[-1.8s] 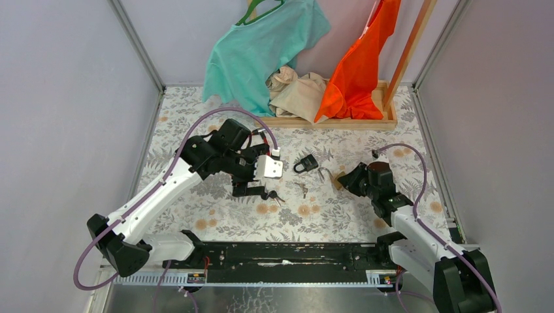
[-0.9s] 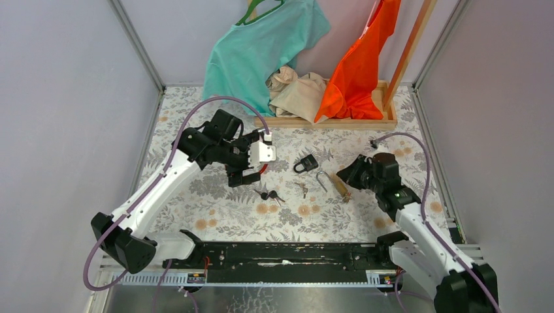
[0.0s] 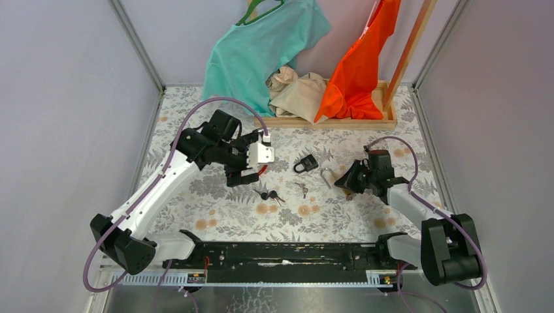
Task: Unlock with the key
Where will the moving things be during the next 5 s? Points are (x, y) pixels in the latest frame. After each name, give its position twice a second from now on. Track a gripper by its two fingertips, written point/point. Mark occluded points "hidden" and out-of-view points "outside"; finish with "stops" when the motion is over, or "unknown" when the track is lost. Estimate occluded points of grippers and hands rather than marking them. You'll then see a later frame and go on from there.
small silver keys: (301, 188) (301, 188) (301, 188) (301, 188) hidden (276, 185) (272, 181) (266, 176) (265, 175) (265, 177) (267, 186)
robot's left gripper: (250, 156)/(250, 182) (245, 153)/(247, 179) (236, 154)/(244, 176) (237, 154)/(247, 176) (247, 169)/(253, 190) (260, 174)/(260, 194) (266, 177)/(263, 198) (262, 177)/(262, 193) (264, 182)/(265, 187) (264, 182)/(264, 182) (263, 196)/(263, 196)
robot's right gripper: (336, 183)/(336, 183) (314, 181)/(324, 182) (298, 189)/(308, 186) (302, 187)/(302, 187) (300, 184)/(300, 184) (285, 180)/(285, 180) (272, 177)/(272, 177) (272, 170)/(272, 170) (270, 170)/(270, 170) (270, 171)/(271, 171) (277, 170)/(282, 163)

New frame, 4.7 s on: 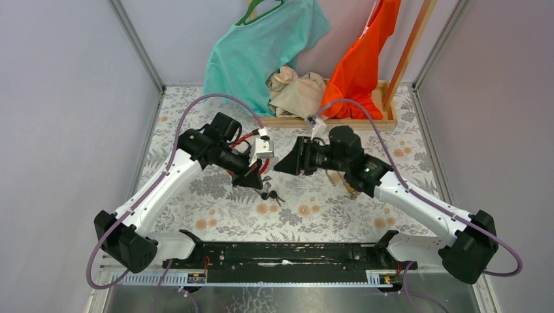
small silver keys: (266, 182) (267, 188) (268, 190) (268, 190) (273, 188) (282, 182) (292, 177) (294, 176) (295, 177) (297, 180) (298, 181)
red cable lock: (248, 156) (248, 156) (248, 156) (248, 156) (248, 156) (248, 156) (248, 156) (248, 156) (248, 158) (244, 175) (244, 177)
robot's left gripper: (263, 187)/(263, 187) (265, 196)/(265, 196) (265, 196)/(265, 196) (264, 196)/(264, 196) (262, 186)/(263, 198) (245, 158)/(253, 175) (242, 131)/(252, 143) (245, 131)/(253, 139) (244, 139)/(246, 142) (242, 151)/(246, 158) (248, 149)/(251, 155)
robot's right gripper: (275, 167)/(282, 167) (273, 177)/(274, 168) (268, 186)/(268, 183) (269, 184)/(269, 184) (273, 188)/(273, 188) (284, 181)/(284, 181) (297, 174)/(297, 174) (299, 173)/(299, 173) (300, 175)/(300, 175) stops

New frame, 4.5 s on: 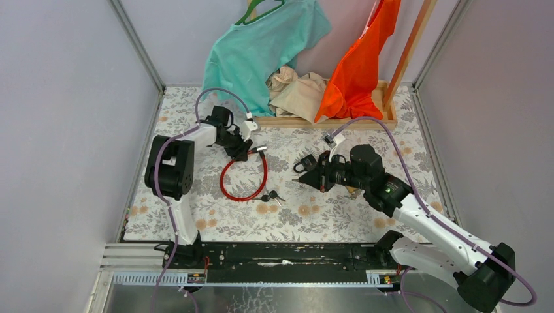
small silver keys: (297, 180) (298, 181) (298, 179) (291, 160) (284, 159) (284, 168) (282, 170) stops
red cable lock: (244, 175) (244, 177) (243, 177) (236, 171) (239, 184) (246, 184) stops
robot's left gripper: (242, 151)/(246, 158) (247, 149)/(250, 155) (248, 156)/(248, 156) (242, 130)/(242, 130) (246, 159)/(246, 159) (251, 161)/(251, 161) stops
robot's right gripper: (300, 178)/(300, 178) (300, 178)/(300, 178) (304, 180)/(304, 180) (296, 159)/(296, 159) (285, 156)/(285, 156) (288, 162)/(288, 162) (284, 164)/(284, 164) (281, 167)/(281, 167) stops

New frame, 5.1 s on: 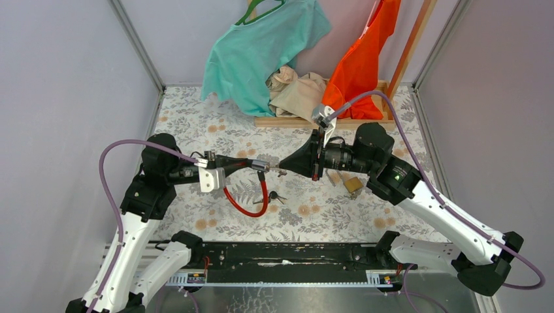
small silver keys: (278, 169) (276, 166) (274, 162) (272, 159) (272, 156) (281, 163) (281, 168) (280, 169) (279, 171) (278, 178) (278, 179)
robot's left gripper: (251, 164)/(251, 164) (249, 160)/(249, 160) (248, 159)/(248, 159) (248, 154)/(248, 154) (247, 154)/(247, 154) (254, 153)/(255, 180) (258, 168)/(258, 180) (257, 172)/(257, 173) (253, 176)/(253, 177) (251, 182)/(251, 183) (252, 182)/(251, 184)
robot's right gripper: (280, 163)/(280, 163) (274, 161)/(274, 161) (267, 159)/(267, 159) (268, 185)/(280, 168) (258, 182)/(261, 177) (269, 186)/(269, 185) (270, 190)/(271, 189) (271, 202)/(277, 182) (286, 187)/(294, 169) (277, 172)/(283, 161) (276, 175)/(279, 168)

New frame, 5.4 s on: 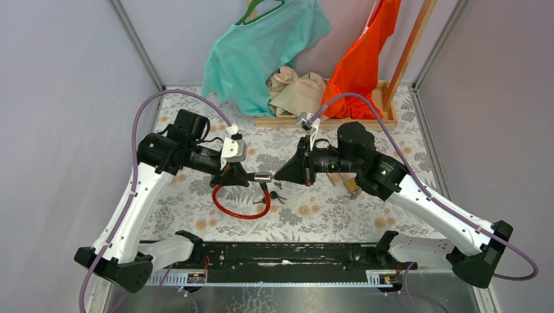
small silver keys: (277, 180) (273, 177) (274, 169) (280, 151) (275, 143) (276, 142) (262, 136) (248, 147) hidden hidden hidden
red cable lock: (242, 194) (239, 185) (248, 183) (252, 186) (250, 186) (256, 187) (255, 187) (256, 194) stops
black-headed keys: (270, 198) (271, 198) (271, 196) (269, 197) (269, 197) (269, 197) (269, 197) (262, 190) (266, 188) (268, 182) (267, 182)
robot's left gripper: (251, 182)/(251, 183) (247, 175)/(247, 177) (248, 164)/(248, 166) (260, 165)/(260, 167) (257, 160)/(257, 161) (256, 154)/(257, 155) (243, 151)/(244, 152) (232, 154)/(243, 160) (249, 165)/(254, 177) (259, 183)/(256, 196) (265, 188)/(263, 196)
robot's right gripper: (275, 175)/(275, 175) (272, 171)/(272, 171) (271, 167)/(273, 168) (290, 166)/(299, 155) (289, 185)/(305, 176) (272, 198)/(286, 186) (268, 200)/(278, 190) (272, 194)/(272, 194) (272, 190)/(272, 190) (274, 184)/(274, 184) (274, 184)/(274, 184)

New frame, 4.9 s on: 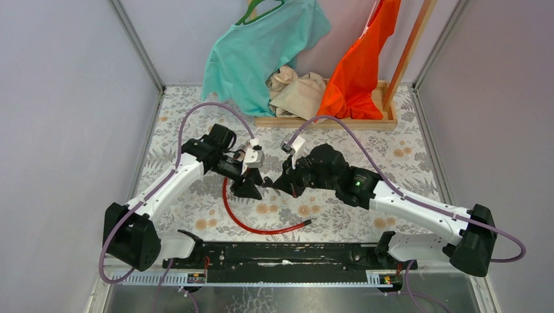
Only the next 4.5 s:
black-headed keys: (267, 182) (267, 182) (267, 182) (265, 180) (263, 177) (262, 176) (253, 170) (249, 172) (245, 174) (245, 178)
robot's left gripper: (265, 186)/(263, 197) (262, 189)/(262, 190) (259, 182)/(258, 195) (256, 176)/(257, 198) (260, 179)/(261, 194) (264, 182)/(264, 187) (254, 170)/(254, 170) (243, 161)/(243, 161) (249, 151)/(249, 151) (248, 150)/(248, 150)
robot's right gripper: (274, 185)/(274, 185) (275, 183)/(275, 183) (275, 184)/(275, 184) (270, 181)/(270, 181) (269, 179)/(269, 179) (268, 178)/(268, 178) (272, 184)/(277, 175) (269, 179)/(280, 165) (251, 178)/(256, 172) (241, 173)/(242, 172)

